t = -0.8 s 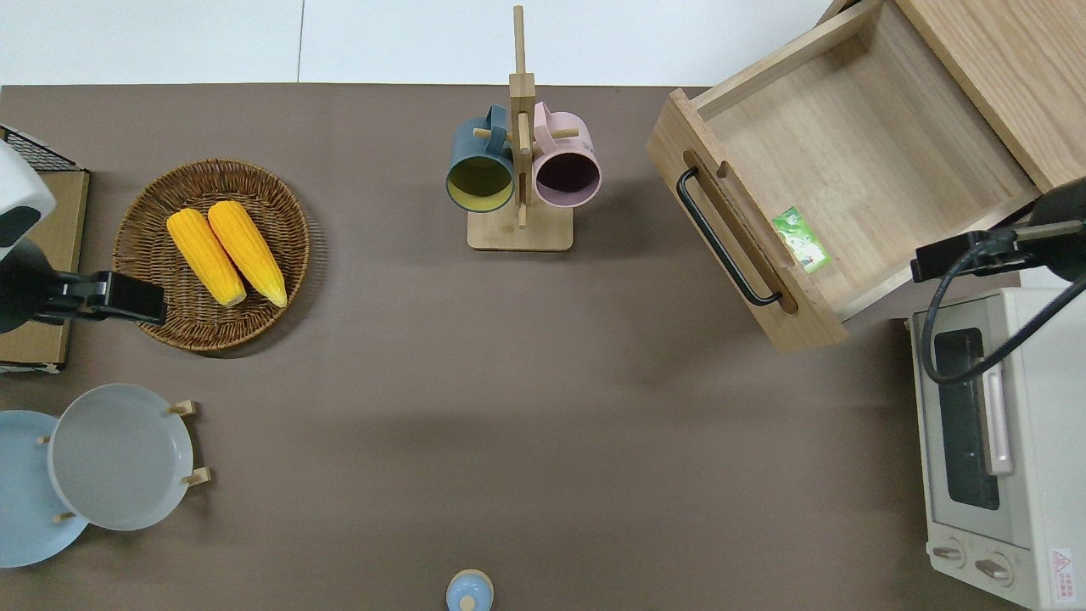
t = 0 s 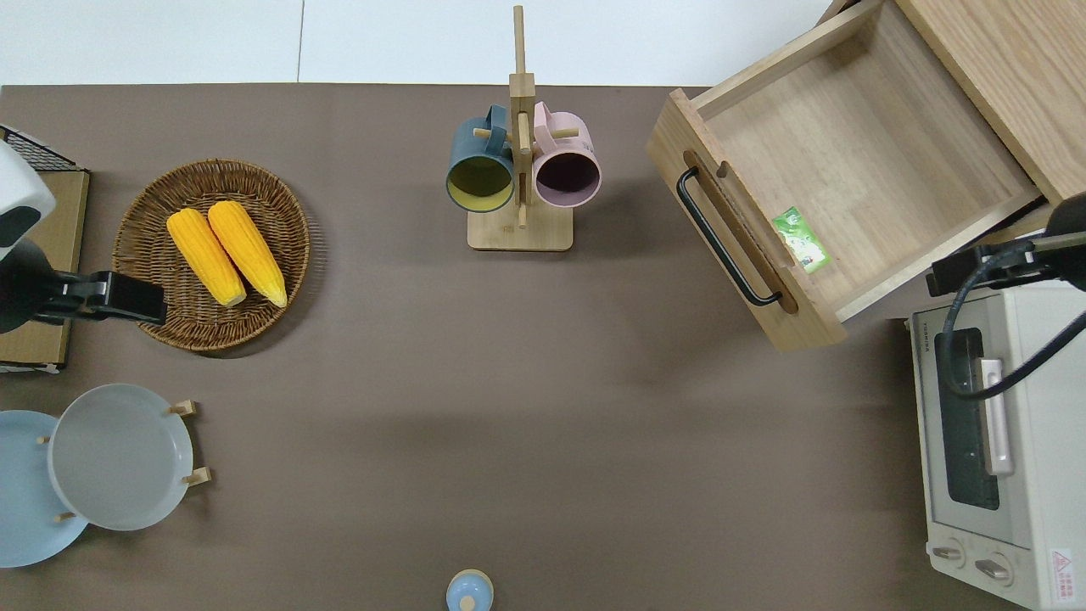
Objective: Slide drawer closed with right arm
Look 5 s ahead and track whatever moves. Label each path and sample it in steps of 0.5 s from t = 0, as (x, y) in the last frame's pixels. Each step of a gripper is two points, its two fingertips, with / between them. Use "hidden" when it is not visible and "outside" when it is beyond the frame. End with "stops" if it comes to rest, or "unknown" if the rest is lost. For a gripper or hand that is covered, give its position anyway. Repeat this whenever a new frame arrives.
wooden drawer with black handle: (848, 173) (848, 173) (848, 173) (848, 173) (848, 173) (848, 173) (848, 173) (848, 173) (849, 172) (861, 165) (879, 155)
right gripper: outside outside outside outside outside (757, 255)/(767, 275) (728, 247)/(738, 266) (715, 239)/(725, 256) (732, 224)/(743, 241) (754, 211)/(764, 228) (772, 200)/(783, 217)

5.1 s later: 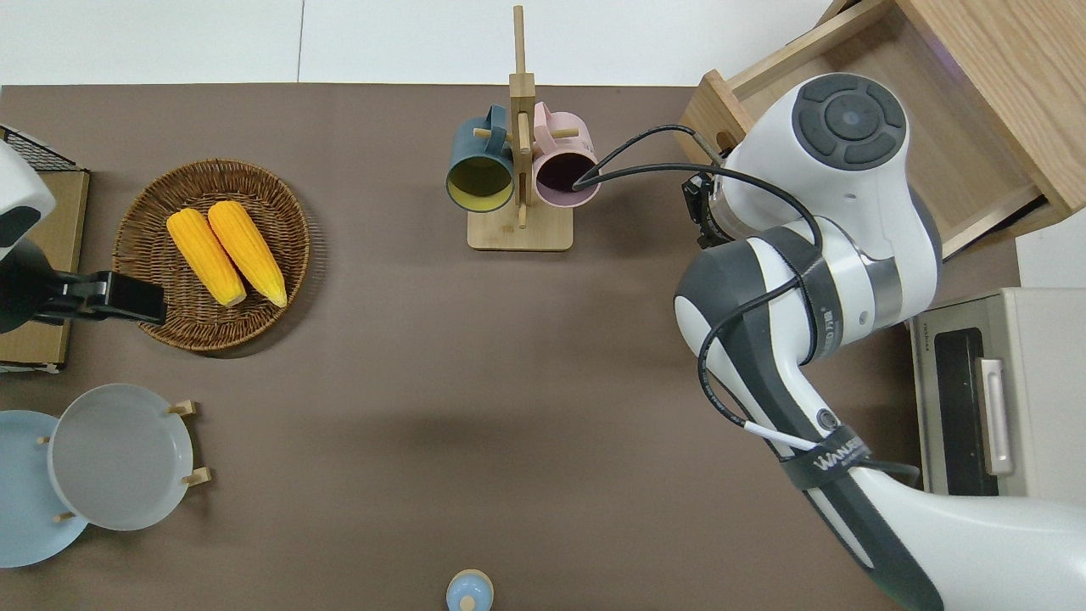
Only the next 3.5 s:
wooden drawer with black handle: (884, 153) (918, 134) (967, 106) (1022, 74) (1038, 64) stops
right gripper: (777, 197)/(787, 214) (811, 178)/(821, 195) (860, 150)/(870, 167) (916, 121)/(926, 138) (932, 113)/(942, 130) (946, 135)/(956, 153) (963, 167)/(974, 185) (981, 199)/(991, 218)

